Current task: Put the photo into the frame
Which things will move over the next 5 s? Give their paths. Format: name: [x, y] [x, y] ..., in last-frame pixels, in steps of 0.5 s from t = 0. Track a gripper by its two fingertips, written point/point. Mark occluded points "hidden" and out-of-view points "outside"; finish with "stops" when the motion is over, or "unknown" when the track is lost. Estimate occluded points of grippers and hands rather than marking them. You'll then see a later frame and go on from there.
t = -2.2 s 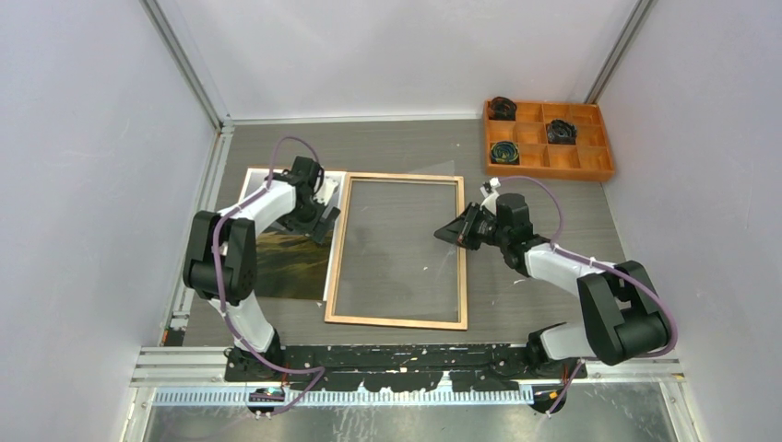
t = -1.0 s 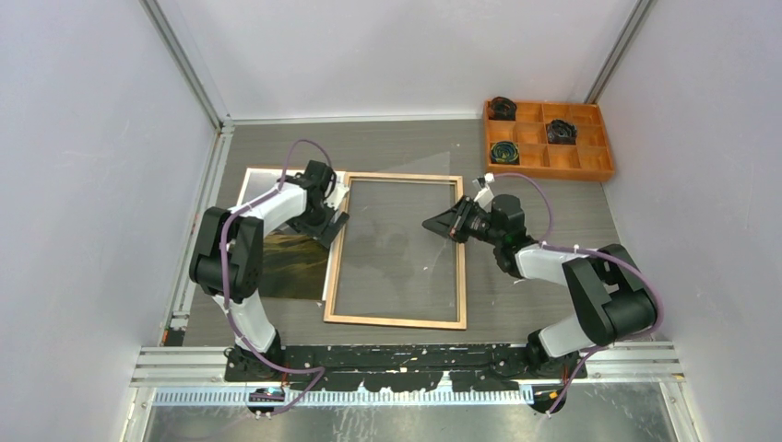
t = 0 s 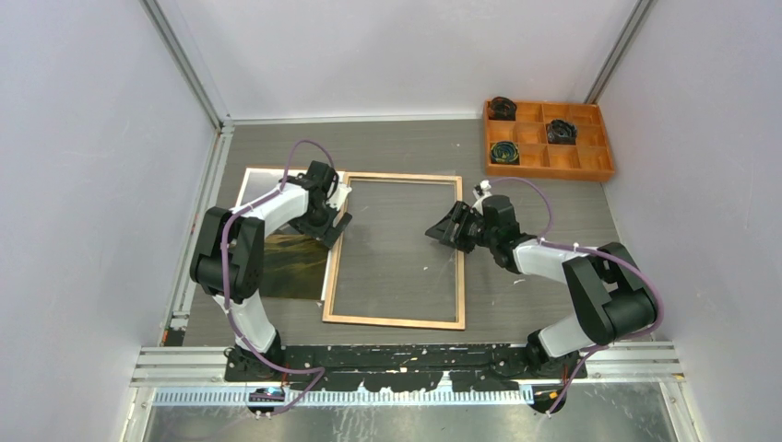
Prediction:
clear glass pane: [397, 245] [398, 247] [398, 247] [399, 247] [407, 247] [412, 246] [413, 245] [413, 245] [415, 245] stops
wooden picture frame: [398, 247] [398, 247] [398, 247] [399, 247] [407, 247] [412, 246] [413, 245] [413, 245] [415, 245] stops
robot's left gripper: [305, 233]/[330, 248] [305, 233]/[330, 248] [305, 233]/[330, 248] [305, 233]/[330, 248] [313, 232]/[337, 249] [324, 215]/[348, 232] [308, 208]/[334, 221] [222, 216]/[255, 218] [191, 245]/[225, 243] [198, 248]/[228, 247] [204, 244]/[228, 246]
robot's right gripper: [427, 233]/[439, 240] [428, 232]/[450, 240] [434, 236]/[460, 241] [442, 227]/[470, 234] [451, 218]/[476, 231] [446, 223]/[473, 236] [388, 208]/[418, 215] [313, 237]/[343, 237] [315, 235]/[346, 235] [315, 226]/[346, 228] [311, 221]/[337, 225]

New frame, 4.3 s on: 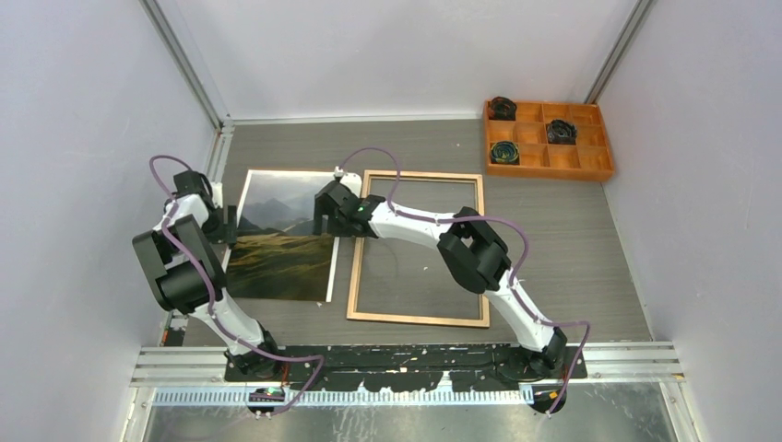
landscape photo with white back: [286, 233] [284, 233] [281, 232] [275, 231] [269, 231] [269, 229] [348, 169] [469, 165] [486, 216] [454, 247] [428, 249]
robot's left gripper: [196, 248]/[228, 246] [203, 246]/[228, 246] [202, 242]/[226, 245] [201, 241]/[226, 245] [201, 240]/[226, 245] [208, 242]/[234, 247] [195, 227]/[232, 231] [203, 236]/[239, 239] [205, 241]/[241, 243] stops
robot's right gripper: [319, 229]/[349, 231] [312, 223]/[339, 226] [308, 222]/[334, 226] [289, 218]/[314, 221] [285, 215]/[304, 218] [301, 218]/[302, 218] [354, 193]/[354, 193] [517, 155]/[517, 155] [477, 210]/[477, 210] [408, 246]/[408, 246] [384, 233]/[384, 233]

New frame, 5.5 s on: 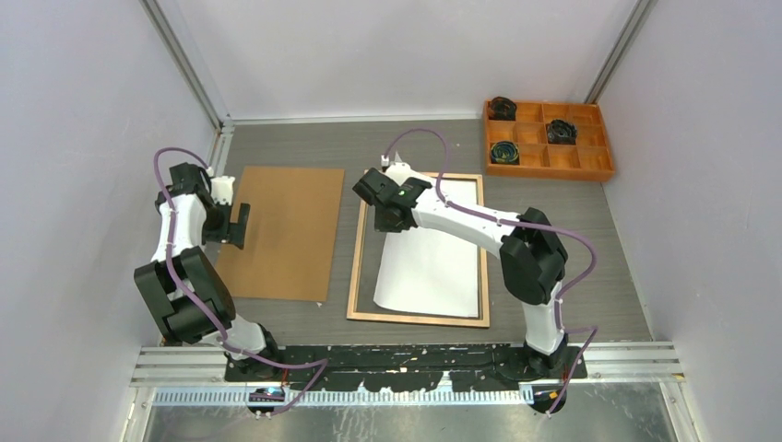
brown backing board: [281, 232] [281, 232] [281, 232] [281, 232] [281, 232] [282, 232] [284, 231] [280, 228] [267, 220] [269, 223] [280, 223]
robot's left gripper: [206, 243]/[242, 246] [206, 243]/[241, 246] [204, 244]/[240, 246] [186, 240]/[222, 243] [182, 245]/[213, 246] [186, 244]/[217, 245] [194, 244]/[224, 246] [193, 245]/[222, 249] [187, 248]/[217, 253] [196, 248]/[225, 253] [206, 242]/[240, 248]
robot's right gripper: [389, 226]/[389, 226] [377, 231]/[398, 231] [365, 228]/[399, 227] [335, 204]/[368, 208] [317, 224]/[348, 230] [315, 223]/[346, 232] [309, 220]/[338, 233] [310, 213]/[334, 229] [300, 189]/[316, 209] [276, 201]/[286, 220] [307, 220]/[308, 220]

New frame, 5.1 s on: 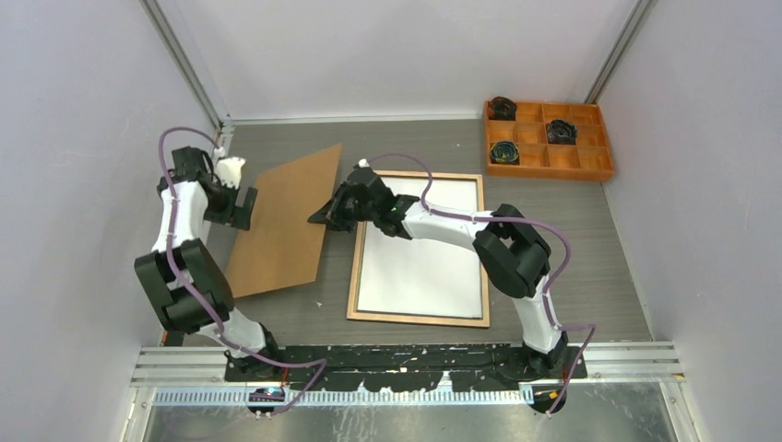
brown backing board: [283, 223] [297, 151] [310, 166] [296, 170] [299, 197] [305, 200] [302, 208] [301, 212] [300, 213] [298, 204] [297, 190]
robot's left gripper: [215, 220]/[248, 228] [250, 188]/[275, 222] [271, 197]/[286, 237] [271, 201]/[279, 225] [273, 213]/[274, 214] [276, 216]/[276, 217] [278, 220]/[278, 221] [278, 224]/[279, 225] [278, 223]/[278, 224] [277, 216]/[278, 223] [247, 148]/[279, 186]
robot's right gripper: [310, 222]/[310, 222] [317, 154]/[318, 155] [335, 168]/[335, 168] [324, 172]/[324, 172] [331, 172]/[350, 196] [382, 205]/[403, 182] [366, 244]/[375, 210] [358, 226]/[369, 193] [353, 228]/[363, 193] [346, 215]/[347, 207] [341, 201]/[342, 200]

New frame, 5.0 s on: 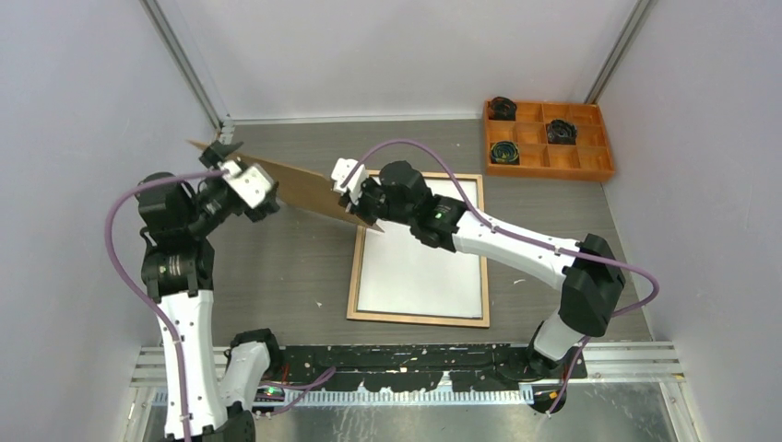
brown backing board: [297, 189] [332, 137] [352, 138] [349, 154] [348, 172] [364, 199] [379, 226] [383, 251] [368, 272] [359, 279] [360, 278]
robot's left gripper: [244, 143]/[278, 181] [223, 134]/[265, 161] [244, 195]/[274, 225] [252, 212]/[276, 246] [261, 211]/[284, 246] [259, 211]/[282, 244] [262, 220]/[281, 256] [247, 201]/[269, 233] [261, 176]/[291, 201] [280, 185]/[307, 213] [282, 193]/[307, 221]
robot's right gripper: [342, 200]/[342, 199] [362, 165]/[363, 164] [381, 157]/[381, 157] [386, 168]/[386, 168] [386, 179]/[386, 180] [395, 195]/[395, 195] [428, 214]/[429, 214] [439, 253]/[439, 253] [423, 267]/[423, 267] [414, 269]/[414, 269] [414, 263]/[414, 263]

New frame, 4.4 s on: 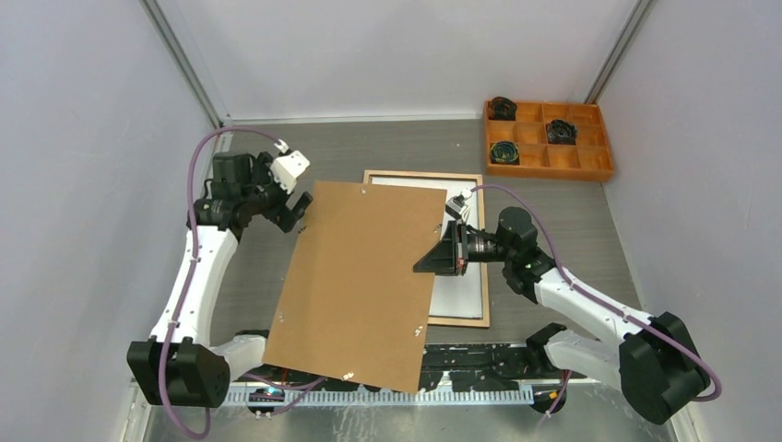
brown backing board: [359, 280] [360, 279] [361, 276] [363, 274] [371, 261] [395, 247] [398, 259] [393, 262] [390, 259] [393, 254] [421, 232]
robot's left gripper: [278, 185]/[305, 212] [283, 193]/[308, 221] [268, 175]/[300, 199] [274, 194]/[303, 219] [282, 211]/[306, 240] [288, 222]/[310, 248] [297, 239]/[315, 265] [305, 235]/[321, 263] [312, 236]/[326, 265] [312, 241]/[326, 271] [314, 220]/[330, 250]
robot's right gripper: [414, 269]/[414, 269] [414, 263]/[414, 264] [414, 263]/[414, 263] [414, 262]/[414, 262] [421, 250]/[421, 251] [438, 240]/[439, 241] [437, 248]/[437, 249] [434, 252]/[440, 260] [430, 240]/[434, 251] [426, 242]/[426, 242] [453, 218]/[453, 219]

